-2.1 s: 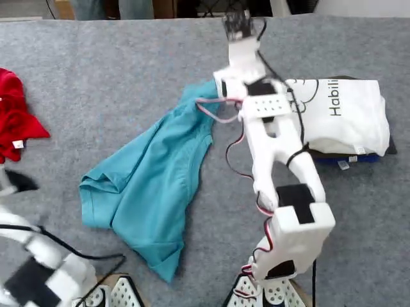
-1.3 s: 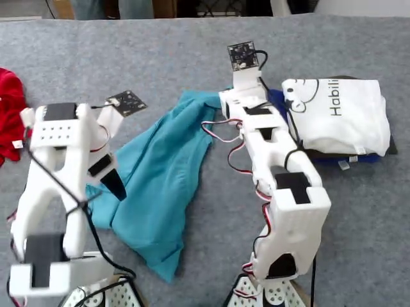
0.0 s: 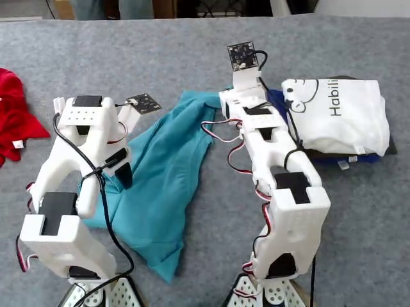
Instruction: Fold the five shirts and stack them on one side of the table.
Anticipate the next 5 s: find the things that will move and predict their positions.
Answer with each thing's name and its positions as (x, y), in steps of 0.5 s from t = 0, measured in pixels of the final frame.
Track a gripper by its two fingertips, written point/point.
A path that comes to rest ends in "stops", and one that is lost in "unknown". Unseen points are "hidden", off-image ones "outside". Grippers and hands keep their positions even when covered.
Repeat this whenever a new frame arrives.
teal T-shirt: (153, 176) (153, 176) (153, 176) (153, 176) (153, 176) (151, 173) (149, 170) (147, 168) (145, 116) (147, 104) (206, 184)
left gripper: (102, 186)/(128, 188) (97, 186)/(120, 189) (99, 189)/(126, 195) (101, 188)/(124, 191) (111, 182)/(120, 182) (102, 163)/(109, 163) (92, 145)/(99, 145) (83, 127)/(88, 126) (18, 69)/(23, 70) outside outside
right gripper: (231, 100)/(236, 99) (231, 100)/(236, 99) (231, 100)/(236, 99) (231, 100)/(236, 99) (231, 100)/(236, 99) (230, 101)/(235, 100) (228, 102)/(234, 101) (227, 103)/(233, 102) (240, 27)/(247, 26) outside (388, 14)/(402, 14)

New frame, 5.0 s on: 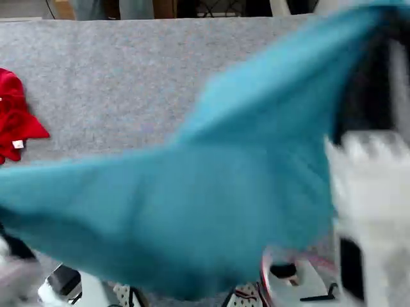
teal T-shirt: (206, 184) (165, 180) (124, 177) (120, 179) (122, 180) (130, 182) (134, 186) (138, 189) stops
left gripper: outside outside (23, 101)/(29, 101) (17, 157)/(22, 157) (31, 176)/(36, 175) (35, 179)/(40, 179) (38, 180)/(43, 181) (41, 181)/(46, 183) stops
right gripper: (388, 14)/(402, 14) (289, 46)/(302, 45) (190, 78)/(202, 77) (138, 144)/(148, 146) (158, 154)/(164, 156) (191, 166)/(198, 169) (197, 169)/(206, 175) (197, 167)/(207, 175) (178, 149)/(189, 161) (196, 163)/(206, 170) (180, 168)/(187, 173)

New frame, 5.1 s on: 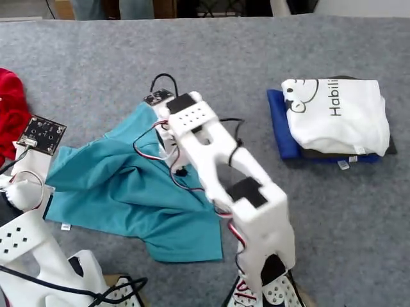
teal T-shirt: (138, 189) (142, 194) (146, 199) (147, 200) (147, 200) (147, 200) (147, 200) (147, 200) (147, 200) (147, 199) (136, 173)
right gripper: (176, 169)/(183, 174) (191, 186)/(197, 190) (206, 203)/(212, 207) (200, 147)/(212, 159) (181, 130)/(193, 140) (167, 128)/(178, 137) (167, 127)/(178, 134) (169, 132)/(180, 140) (172, 138)/(179, 143) (172, 135)/(177, 137) (168, 76)/(174, 75)

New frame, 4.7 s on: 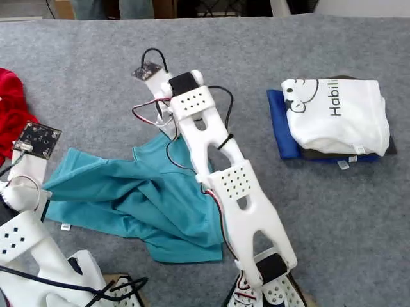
teal T-shirt: (147, 198) (128, 156) (170, 118) (175, 152) (149, 127) (135, 112) (148, 132) (153, 146) (151, 151) (149, 153) (148, 154)
left gripper: (40, 187)/(45, 189) outside outside outside (5, 78)/(12, 78) (3, 57)/(9, 57) (44, 108)/(50, 108) (63, 158)/(69, 157) (57, 179)/(63, 178) (58, 191)/(63, 190) (62, 199)/(67, 199)
right gripper: (170, 132)/(175, 134) (167, 38)/(173, 36) (298, 3)/(318, 1) outside (209, 10)/(215, 8) (204, 9)/(211, 8) (209, 48)/(215, 47) (214, 83)/(219, 83) (225, 114)/(230, 114) (235, 146)/(240, 146) (242, 173)/(247, 173)

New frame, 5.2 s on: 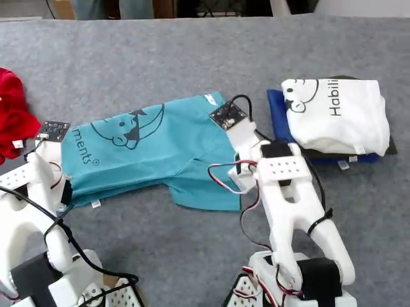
left gripper: (62, 201)/(67, 201) (62, 202)/(67, 202) (38, 196)/(48, 202) (32, 200)/(38, 200) (34, 208)/(40, 207) (33, 202)/(41, 200) (49, 157)/(65, 155) (54, 161)/(72, 160) (52, 166)/(67, 164) (67, 187)/(81, 186) (58, 217)/(71, 214)
right gripper: (245, 182)/(250, 182) (244, 184)/(250, 186) (232, 164)/(243, 167) (195, 158)/(207, 162) (189, 172)/(199, 178) (183, 181)/(193, 187) (215, 120)/(225, 123) (213, 106)/(222, 107) (214, 98)/(223, 100) (208, 104)/(218, 109) (211, 140)/(219, 148)

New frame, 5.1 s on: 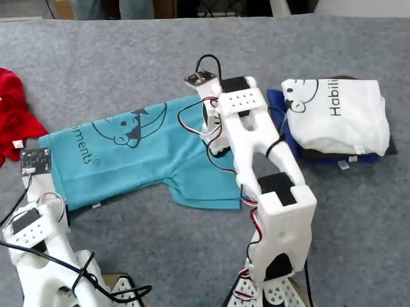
teal T-shirt: (147, 152) (147, 152) (147, 152) (147, 152) (147, 152) (144, 150) (139, 147) stops
left gripper: (56, 223)/(69, 220) (42, 214)/(55, 209) (53, 217)/(65, 213) (53, 217)/(65, 213) (53, 217)/(65, 213) (53, 217)/(65, 213) (53, 217)/(65, 213) (53, 217)/(65, 213) (50, 209)/(60, 206) (37, 179)/(47, 176) (42, 178)/(66, 172)
right gripper: (212, 148)/(220, 155) (213, 162)/(225, 173) (207, 202)/(219, 214) (209, 205)/(220, 217) (209, 200)/(215, 204) (212, 173)/(217, 175) (195, 130)/(201, 133) (179, 119)/(185, 123) (188, 104)/(198, 115) (204, 113)/(214, 123) (204, 114)/(214, 125)

